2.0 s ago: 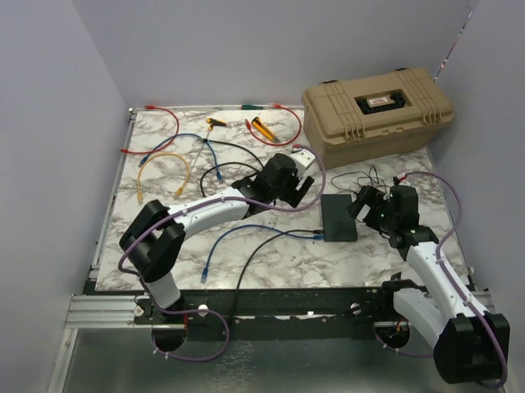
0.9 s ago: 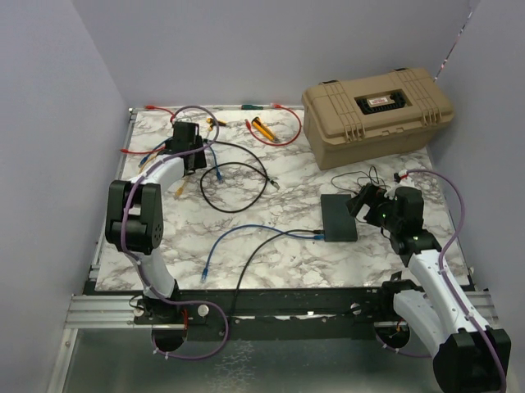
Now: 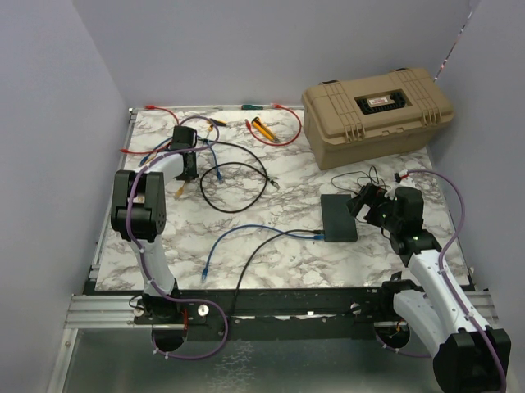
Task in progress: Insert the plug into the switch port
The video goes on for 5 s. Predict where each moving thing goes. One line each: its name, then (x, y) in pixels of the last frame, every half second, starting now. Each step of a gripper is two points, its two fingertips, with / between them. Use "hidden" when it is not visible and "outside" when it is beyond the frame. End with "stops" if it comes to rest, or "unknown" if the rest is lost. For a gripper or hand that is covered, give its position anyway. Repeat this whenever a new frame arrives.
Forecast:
yellow network cable: (163, 173) (174, 174) (191, 184) (206, 188) (211, 190) (215, 192) (218, 192) (220, 192) (222, 194) (235, 204) (242, 215)
left gripper: (185, 179)/(189, 179) (193, 174)/(197, 174) (207, 169)/(209, 171) (220, 166)/(221, 169) (223, 168)/(224, 172) (229, 169)/(230, 172) (232, 168)/(233, 171) (234, 167)/(235, 170) (238, 162)/(238, 168) (242, 155)/(254, 169) (236, 165)/(250, 181)
right gripper: (348, 207)/(361, 221) (346, 207)/(360, 221) (334, 201)/(349, 214) (315, 195)/(323, 207) (289, 190)/(283, 203) (265, 186)/(253, 200) (253, 187)/(245, 197) (248, 189)/(245, 193) (251, 191)/(250, 194) (266, 200)/(264, 204) (276, 210)/(273, 214)

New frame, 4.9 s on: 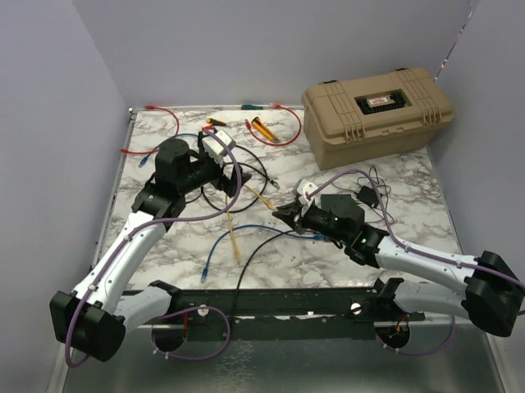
yellow network cable: (241, 213) (248, 226) (252, 235) (253, 237) (249, 240) (248, 241) (247, 241) (244, 239) (248, 236) (257, 239) (260, 248)
left gripper: (235, 164)/(249, 177) (248, 170)/(256, 207) (261, 185)/(264, 227) (268, 197)/(269, 232) (275, 212)/(273, 232) (277, 220)/(276, 230) (278, 224)/(277, 229) (279, 217)/(279, 221) (285, 205)/(285, 209) (297, 210)/(297, 214) (305, 220)/(305, 224)
right gripper: (276, 209)/(273, 214) (277, 215)/(276, 220) (279, 220)/(277, 224) (279, 223)/(278, 227) (281, 224)/(281, 229) (281, 225)/(281, 229) (281, 226)/(281, 231) (295, 207)/(290, 232) (314, 199)/(304, 210) (338, 185)/(329, 206) (355, 186)/(344, 210)

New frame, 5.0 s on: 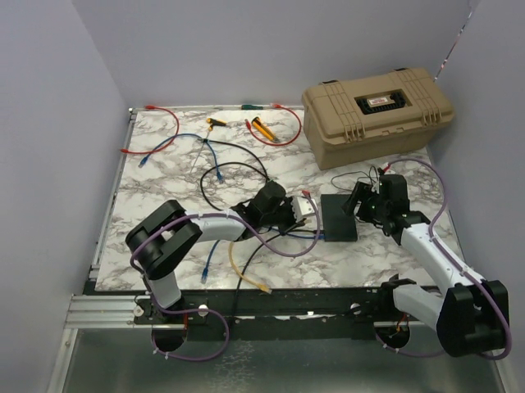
yellow network cable: (260, 248) (263, 249) (263, 251) (261, 255) (260, 257) (260, 259) (259, 261) stops
left gripper: (304, 219)/(304, 223) (308, 222)/(308, 226) (310, 224)/(310, 229) (309, 227)/(309, 231) (308, 228)/(308, 233) (309, 228)/(309, 233) (310, 228)/(310, 233) stops
right gripper: (355, 186)/(344, 210) (356, 189)/(343, 215) (355, 191)/(340, 219) (353, 190)/(337, 218) (354, 190)/(336, 218) (357, 193)/(337, 223) (358, 195)/(336, 224) stops

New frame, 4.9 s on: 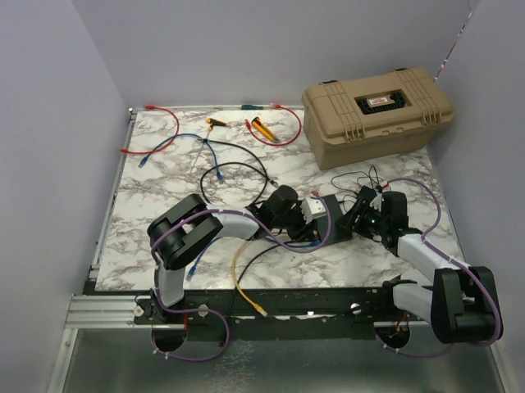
yellow network cable: (261, 264) (261, 260) (261, 260) (261, 260) (261, 260) (269, 267) (276, 265) stops
left gripper: (314, 230)/(314, 234) (315, 222)/(311, 233) (321, 214)/(310, 232) (317, 218)/(305, 233) (311, 224)/(305, 232) (310, 230)/(307, 233) (316, 228)/(310, 233) (317, 199)/(307, 212) (253, 172)/(266, 177) (203, 163)/(234, 174) (221, 156)/(240, 166)
right gripper: (359, 197)/(338, 224) (359, 195)/(340, 223) (359, 194)/(339, 222) (359, 194)/(338, 222) (359, 194)/(339, 222) (359, 195)/(340, 224) (363, 198)/(345, 226) (345, 217)/(359, 228) (347, 212)/(362, 226) stops

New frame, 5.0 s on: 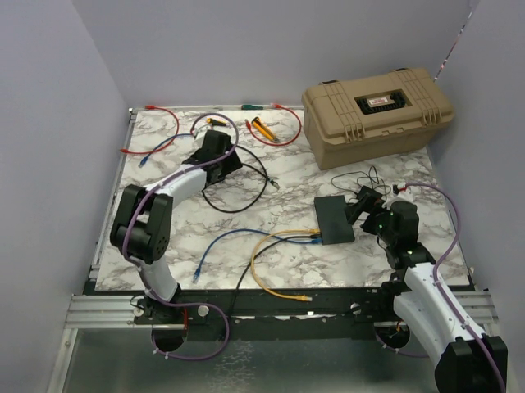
looped black network cable: (236, 176) (236, 176) (236, 176) (236, 176) (220, 181) (192, 185) (170, 185) (173, 187) (191, 190) (198, 191) (198, 192)
blue network cable: (185, 151) (185, 151) (185, 151) (185, 151) (182, 151) (176, 154) (172, 158) stops
left gripper: (221, 156)/(240, 166) (238, 143)/(251, 152) (224, 142)/(236, 146) (217, 143)/(224, 145) (211, 145)/(215, 145) (198, 136)/(202, 137) (205, 136)/(210, 137) (239, 157)/(242, 160) (252, 177)/(255, 179) (258, 187)/(262, 189) (257, 188)/(261, 190)
right gripper: (345, 212)/(361, 227) (344, 211)/(360, 227) (343, 211)/(360, 227) (342, 211)/(359, 227) (342, 211)/(359, 227) (339, 213)/(358, 228) (333, 212)/(353, 227) (330, 202)/(334, 215) (321, 195)/(310, 211) (309, 189)/(300, 206) (299, 183)/(290, 195)

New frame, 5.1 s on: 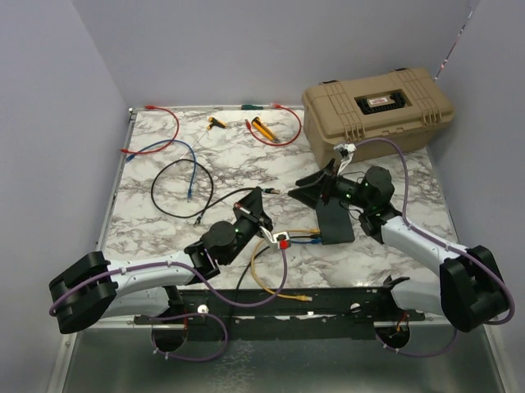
looped black network cable: (198, 192) (198, 192) (198, 192) (195, 195) (195, 196) (197, 200) (201, 210) stops
left gripper: (257, 188)/(260, 190) (257, 188)/(260, 190) (257, 188)/(260, 190) (255, 188)/(260, 191) (243, 177)/(267, 169) (248, 168)/(269, 207) (270, 189)/(276, 222) (280, 202)/(281, 222) (282, 205)/(283, 217) (283, 208)/(284, 215) (283, 206)/(283, 210)
right gripper: (296, 183)/(288, 193) (285, 181)/(280, 191) (277, 188)/(274, 193) (274, 191)/(273, 194) (278, 190)/(278, 193) (282, 199)/(282, 203) (290, 209)/(290, 213) (291, 212)/(291, 217) (291, 213)/(291, 218) (292, 210)/(292, 217) (294, 203)/(291, 215)

